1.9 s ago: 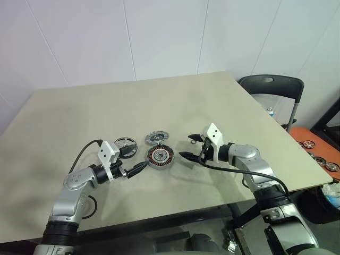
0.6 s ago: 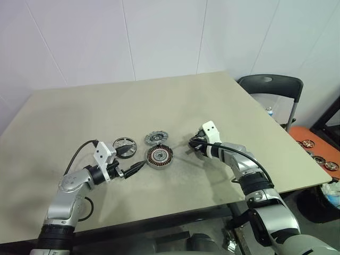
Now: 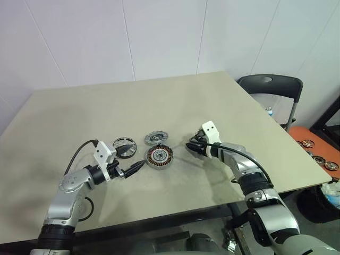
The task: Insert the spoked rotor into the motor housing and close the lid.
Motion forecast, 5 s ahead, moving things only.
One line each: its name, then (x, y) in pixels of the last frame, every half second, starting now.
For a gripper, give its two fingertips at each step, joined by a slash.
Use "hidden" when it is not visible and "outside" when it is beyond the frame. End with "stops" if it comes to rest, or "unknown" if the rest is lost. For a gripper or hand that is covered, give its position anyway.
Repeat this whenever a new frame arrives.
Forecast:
left gripper: (134, 145)/(146, 160) (133, 145)/(146, 160) (132, 145)/(145, 160) (120, 147)/(134, 162) stops
right gripper: (185, 145)/(191, 138) (188, 144)/(191, 140) (171, 144)/(173, 140) (158, 154)/(160, 150) (156, 156)/(159, 153) (155, 157)/(162, 149) (154, 158)/(162, 147) (152, 162)/(161, 149) (156, 156)/(160, 151) (155, 155)/(160, 150) (155, 159)/(161, 149)

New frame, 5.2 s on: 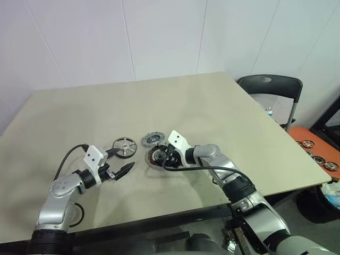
spoked rotor: (125, 148) (125, 148) (125, 148) (125, 148) (125, 148) (125, 148) (124, 148) (126, 147) (128, 143) (131, 141) (135, 145)
left gripper: (120, 149)/(135, 162) (121, 149)/(136, 162) (121, 149)/(136, 163) (122, 149)/(136, 163) (123, 149)/(137, 163) (122, 149)/(137, 163) (111, 145)/(126, 149) (120, 149)/(124, 147) (126, 145)/(129, 138) (130, 141)/(133, 132) (137, 143)/(140, 133)
right gripper: (156, 161)/(162, 148) (153, 159)/(162, 146) (154, 156)/(163, 145) (158, 153)/(165, 142) (157, 148)/(163, 141) (164, 151)/(167, 148) (160, 151)/(161, 148) (159, 147)/(160, 145) (159, 143)/(161, 142) (161, 140)/(162, 138) (169, 139)/(170, 137)

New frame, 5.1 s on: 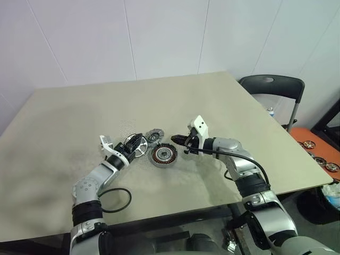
spoked rotor: (136, 146) (136, 143) (137, 143) (138, 138) (135, 137) (137, 137) (131, 134) (142, 132) (157, 130) (163, 140) (166, 143)
left gripper: (138, 143)/(142, 133) (126, 144)/(129, 138) (126, 148)/(135, 152) (130, 144)/(144, 153) (123, 138)/(142, 152) (126, 135)/(140, 148) (127, 134)/(134, 140) (139, 132)/(143, 133) (155, 130)/(155, 126) (160, 138)/(161, 131) (164, 142)/(165, 135)
right gripper: (171, 139)/(172, 137) (169, 140)/(171, 138) (168, 141)/(169, 139) (167, 140)/(168, 139) (166, 141)/(167, 139) (165, 140)/(166, 138) (165, 138)/(166, 136) (172, 136)/(173, 135) (180, 135)/(181, 133) (183, 134)/(185, 133) (183, 135)/(184, 133)

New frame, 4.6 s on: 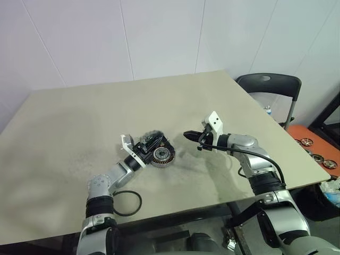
spoked rotor: (165, 143) (166, 143) (161, 152) stops
left gripper: (162, 140)/(163, 134) (165, 142)/(166, 135) (158, 157)/(160, 151) (156, 163)/(158, 158) (154, 168)/(156, 165) (155, 170)/(157, 168) (158, 165)/(160, 164) (159, 159)/(161, 158) (161, 157)/(162, 156) (152, 150)/(154, 150) (148, 142)/(149, 142)
right gripper: (183, 134)/(184, 133) (183, 135)/(184, 133) (182, 135)/(183, 134) (181, 136)/(182, 135) (179, 137)/(180, 136) (178, 138)/(179, 136) (178, 138)/(179, 137) (178, 139)/(179, 137) (177, 139)/(178, 138) (176, 140)/(177, 139) (175, 141)/(176, 140)

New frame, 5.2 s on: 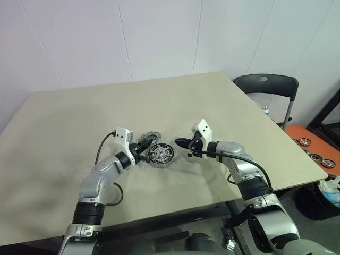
motor housing with copper coils: (160, 156) (160, 156) (161, 156) (161, 156) (161, 154) (163, 152) (165, 150) (164, 151) (164, 151) (166, 149) (159, 153)
gray round lid: (150, 139) (150, 139) (150, 139) (150, 139) (160, 137) (170, 137) hidden hidden (176, 137) (187, 140) (180, 146)
spoked rotor: (160, 154) (160, 154) (161, 154) (161, 154) (161, 152) (163, 150) (165, 148) (164, 149) (164, 149) (165, 147) (158, 151)
left gripper: (152, 138)/(154, 139) (147, 134)/(149, 135) (139, 135)/(140, 137) (139, 137)/(140, 138) (140, 136)/(141, 137) stops
right gripper: (174, 141)/(175, 140) (171, 141)/(172, 139) (163, 155)/(164, 150) (168, 165)/(173, 151) (166, 162)/(172, 146) (166, 158)/(171, 144) (166, 152)/(172, 140) (167, 157)/(172, 144) (168, 161)/(173, 146) (166, 161)/(172, 147) (160, 162)/(168, 148)

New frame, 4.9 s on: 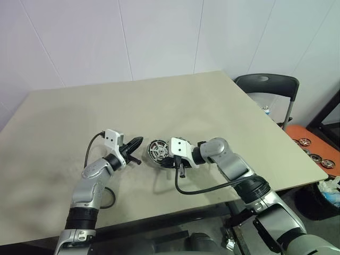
motor housing with copper coils: (160, 152) (154, 157) stops
gray round lid: (181, 146) (176, 147) (178, 147) (178, 147) (178, 147) (178, 147) (177, 143) (171, 142) (159, 145) (155, 151) (154, 154)
spoked rotor: (159, 150) (154, 155) (156, 155) (156, 155) (157, 155) (157, 155) (155, 155) (153, 156) (155, 156) hidden hidden
left gripper: (142, 137)/(143, 138) (142, 138)/(143, 139) (143, 142)/(144, 143) (144, 141)/(145, 142) (143, 141)/(144, 142) (143, 141)/(144, 142) (143, 141)/(144, 142) (143, 141)/(144, 142) (142, 140)/(143, 142) (141, 141)/(142, 142) (134, 142)/(135, 143)
right gripper: (160, 163)/(169, 148) (159, 155)/(162, 147) (180, 164)/(180, 163) (183, 142)/(185, 145) (176, 148)/(181, 152) (171, 152)/(177, 157) (176, 145)/(179, 148) (170, 142)/(173, 142) (156, 144)/(162, 136) (155, 146)/(163, 134) (149, 153)/(160, 138)

